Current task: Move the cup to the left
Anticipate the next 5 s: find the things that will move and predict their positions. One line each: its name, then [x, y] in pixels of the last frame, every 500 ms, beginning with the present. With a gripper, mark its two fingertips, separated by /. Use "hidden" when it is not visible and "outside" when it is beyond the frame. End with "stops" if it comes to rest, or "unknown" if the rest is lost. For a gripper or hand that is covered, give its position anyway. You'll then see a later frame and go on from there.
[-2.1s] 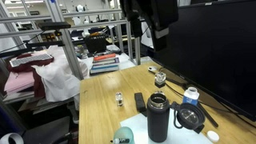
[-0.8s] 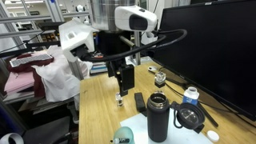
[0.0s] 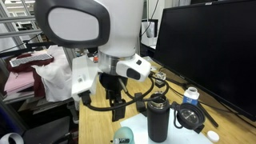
black two-finger gripper: [116, 120]/[108, 99] [122, 138]/[113, 116] [134, 142]/[123, 123] [144, 142]/[134, 125] [146, 142]/[135, 127] [147, 141]/[133, 123] [144, 139]/[130, 121] [138, 141]/[124, 123] [132, 142]/[120, 125] stops

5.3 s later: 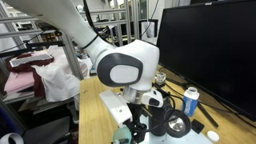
translucent teal cup: [122, 140] [122, 140] [121, 140] [118, 133] [118, 112] [113, 100] [109, 99] [107, 98] [101, 100] [97, 104] [102, 104]
black two-finger gripper: [133, 142]/[119, 127] [132, 142]/[120, 129] [131, 142]/[120, 128] [127, 137]/[117, 121] [125, 112]/[115, 101] [121, 97]/[108, 90] [117, 96]/[103, 91] [115, 95]/[101, 90] [109, 97]/[94, 93] [105, 99]/[90, 98] [110, 98]/[95, 99]

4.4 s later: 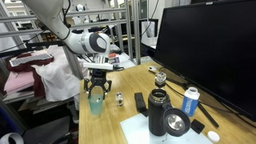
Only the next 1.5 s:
translucent teal cup: [96, 104] [102, 104] stops
black two-finger gripper: [104, 99]/[89, 98] [109, 99]/[94, 99] [111, 96]/[94, 98] [110, 86]/[93, 88]

